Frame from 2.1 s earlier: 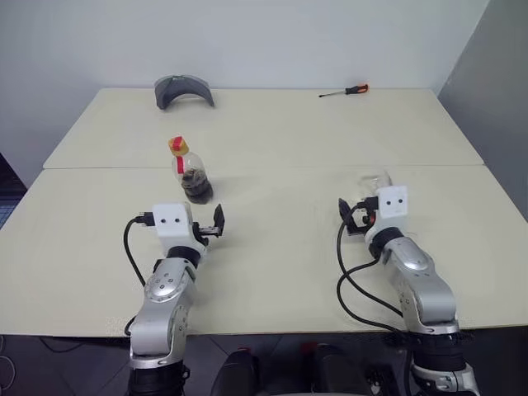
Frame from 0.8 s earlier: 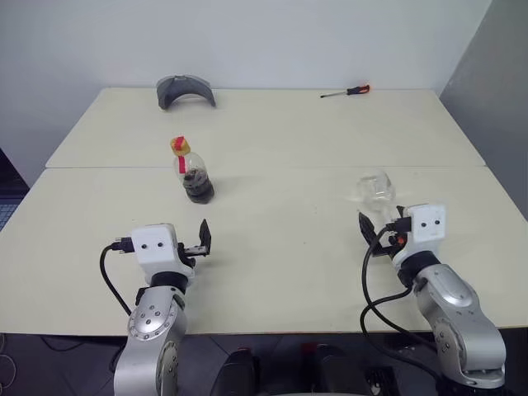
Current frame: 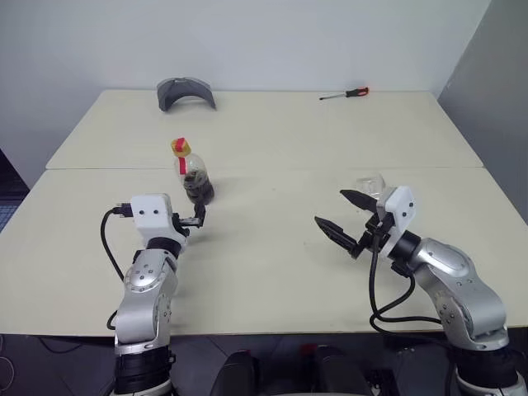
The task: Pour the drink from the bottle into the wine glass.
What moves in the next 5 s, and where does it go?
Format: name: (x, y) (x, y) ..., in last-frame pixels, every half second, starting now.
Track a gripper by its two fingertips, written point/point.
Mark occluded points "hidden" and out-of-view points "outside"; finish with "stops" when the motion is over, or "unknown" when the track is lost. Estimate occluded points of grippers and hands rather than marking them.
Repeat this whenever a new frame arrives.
plastic bottle of dark drink: (193, 174) (193, 174) (195, 173) (198, 171) (200, 171) (216, 174) (242, 180) (265, 187) (271, 182) (271, 184) (271, 189)
yellow bottle cap with red tape: (180, 146) (180, 146) (182, 145) (186, 143) (189, 144) (207, 145) (237, 148) (266, 156) (273, 150) (271, 152) (270, 155)
clear wine glass: (376, 208) (375, 208) (370, 208) (361, 209) (353, 209) stops
left gripper: (149, 199)/(200, 196) (153, 193)/(202, 189) (164, 180)/(209, 178) (174, 169)/(217, 167) (182, 166)/(215, 163) (204, 166)/(229, 166) (236, 168)/(257, 175) (267, 176)/(282, 187) (275, 173)/(288, 183) (276, 171)/(290, 182) (277, 177)/(290, 189)
right gripper: (314, 217)/(340, 191) (313, 210)/(337, 184) (310, 210)/(335, 184) (308, 210)/(334, 184) (309, 207)/(335, 180) (306, 180)/(334, 154) (295, 145)/(322, 120) (263, 144)/(286, 121) (254, 159)/(273, 136) (256, 144)/(270, 132) (256, 149)/(261, 140)

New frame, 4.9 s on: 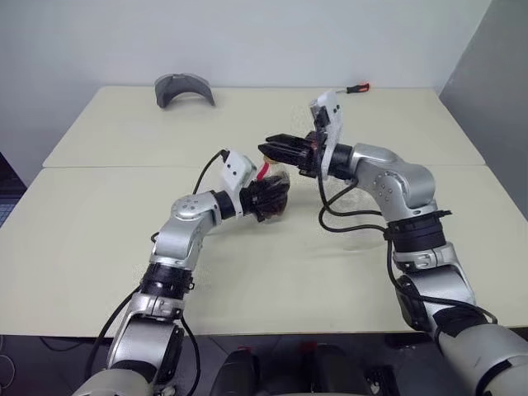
plastic bottle of dark drink: (271, 186) (267, 198) (274, 197) (276, 184) (276, 180) (277, 188) (277, 220) (274, 209) (278, 177) stops
yellow bottle cap with red tape: (271, 154) (263, 160) (271, 161) (273, 149) (275, 144) (275, 151) (275, 178) (270, 167) (274, 139) (276, 144) (276, 144)
left gripper: (276, 174)/(290, 186) (280, 189)/(290, 205) (284, 187)/(295, 203) (282, 176)/(295, 190) (281, 172)/(295, 186) (284, 181)/(296, 195) (292, 212)/(302, 230) (286, 198)/(297, 214) (283, 171)/(297, 185) stops
right gripper: (257, 147)/(266, 139) (249, 158)/(244, 144) (270, 148)/(273, 120) (248, 148)/(264, 119) (250, 146)/(265, 125) (255, 152)/(259, 139) (262, 193)/(254, 170) (277, 183)/(272, 149) (257, 161)/(271, 122) (243, 146)/(265, 113) (250, 141)/(271, 111)

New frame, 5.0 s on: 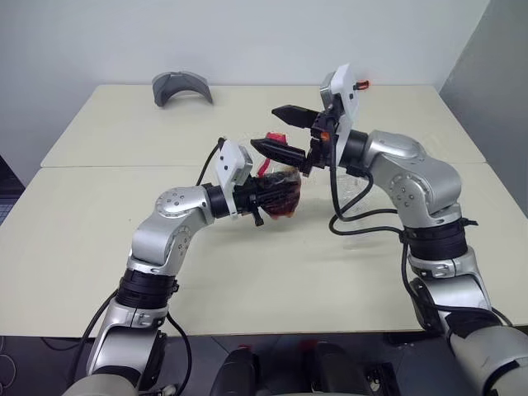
plastic bottle of dark drink: (278, 180) (276, 177) (277, 178) (277, 178) (277, 178) (277, 178) (276, 178) (276, 179) (276, 179) (276, 182) (276, 198)
yellow bottle cap with red tape: (276, 144) (275, 140) (276, 141) (276, 141) (275, 141) (275, 142) (276, 142) (276, 142) (275, 142) (275, 144) (276, 160)
left gripper: (284, 172)/(298, 184) (282, 169)/(297, 181) (282, 169)/(297, 181) (282, 169)/(297, 182) (282, 169)/(297, 182) (282, 170)/(297, 182) (282, 170)/(297, 182) (282, 171)/(296, 183) (282, 171)/(296, 183) (283, 174)/(296, 186) (287, 190)/(299, 205)
right gripper: (250, 141)/(271, 111) (304, 130)/(328, 104) (298, 148)/(316, 121) (273, 163)/(286, 131) (281, 156)/(296, 126) (289, 150)/(305, 120) (293, 150)/(309, 122) (271, 151)/(284, 123) (256, 150)/(267, 124) (256, 146)/(260, 132) (258, 167)/(258, 150)

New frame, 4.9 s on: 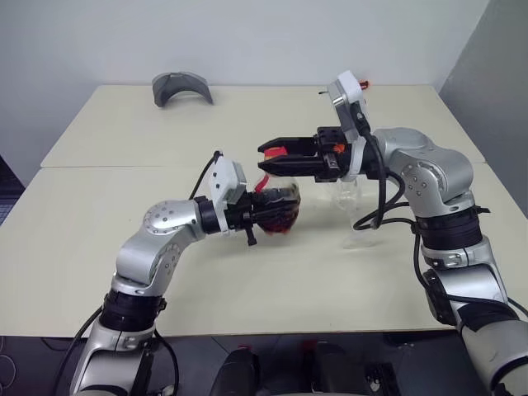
plastic bottle of dark drink: (276, 196) (276, 205) (280, 230) (286, 222) (293, 215) (292, 213) (283, 212) (259, 202) (214, 188) (169, 174) (161, 175)
yellow bottle cap with red tape: (276, 158) (279, 166) (300, 116) (350, 165) (399, 213) (394, 219) (394, 219) (394, 219) hidden hidden hidden
left gripper: (286, 188)/(299, 203) (288, 197)/(299, 214) (294, 222)/(301, 239) (300, 215)/(308, 232) (307, 208)/(314, 224) (304, 207)/(313, 222) (294, 205)/(304, 220) (265, 196)/(278, 207) (209, 182)/(229, 186) (153, 167)/(179, 166) (144, 169)/(171, 167)
right gripper: (257, 165)/(257, 148) (262, 174)/(258, 158) (281, 127)/(280, 107) (335, 167)/(341, 156) (388, 207)/(402, 205) (383, 205)/(414, 201) (364, 207)/(387, 184) (326, 213)/(338, 178) (300, 201)/(316, 168) (273, 189)/(293, 158) (274, 187)/(294, 156)

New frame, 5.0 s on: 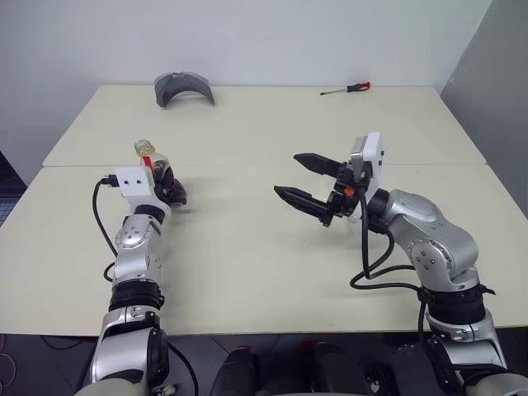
clear wine glass: (351, 209) (351, 209) (351, 209) (351, 209) (351, 209) (351, 209) (351, 209) (352, 208) (357, 208) (336, 185) (276, 129)
left gripper: (144, 169)/(171, 167) (131, 171)/(172, 167) (127, 193)/(174, 191) (204, 199)/(235, 216) (255, 210)/(274, 241) (268, 216)/(283, 252) (264, 218)/(280, 252) (262, 216)/(279, 250) (263, 214)/(279, 248) (246, 217)/(267, 245) (203, 225)/(236, 239)
right gripper: (274, 187)/(294, 156) (275, 187)/(295, 157) (279, 188)/(299, 158) (325, 200)/(345, 174) (350, 204)/(374, 188) (347, 208)/(372, 197) (337, 218)/(363, 204) (335, 223)/(361, 207) (343, 218)/(357, 209) (324, 197)/(330, 192) (265, 152)/(271, 147)

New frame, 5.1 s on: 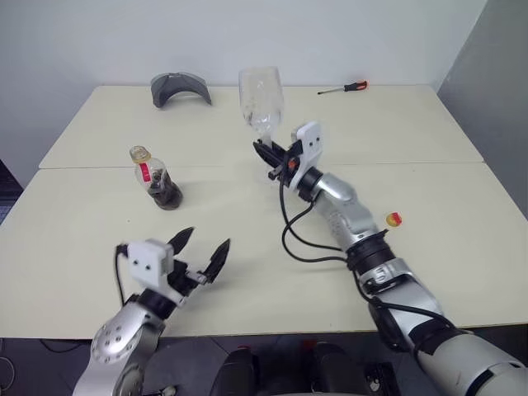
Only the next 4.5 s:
clear wine glass: (264, 118) (274, 144) (284, 169) (279, 179) (259, 176) stops
left gripper: (194, 227)/(230, 238) (189, 226)/(228, 237) (184, 225)/(226, 235) (181, 225)/(224, 235) (178, 226)/(221, 236) (177, 224)/(220, 233) (178, 220)/(221, 229) (134, 229)/(178, 223) (131, 204)/(173, 200) (139, 192)/(181, 191)
right gripper: (253, 143)/(259, 139) (262, 165)/(268, 161) (272, 187)/(277, 183) (267, 193)/(272, 190) (251, 191)/(257, 188) (243, 194)/(263, 178) (269, 207)/(289, 187) (317, 252)/(327, 211) (312, 240)/(323, 199) (304, 224)/(319, 187)

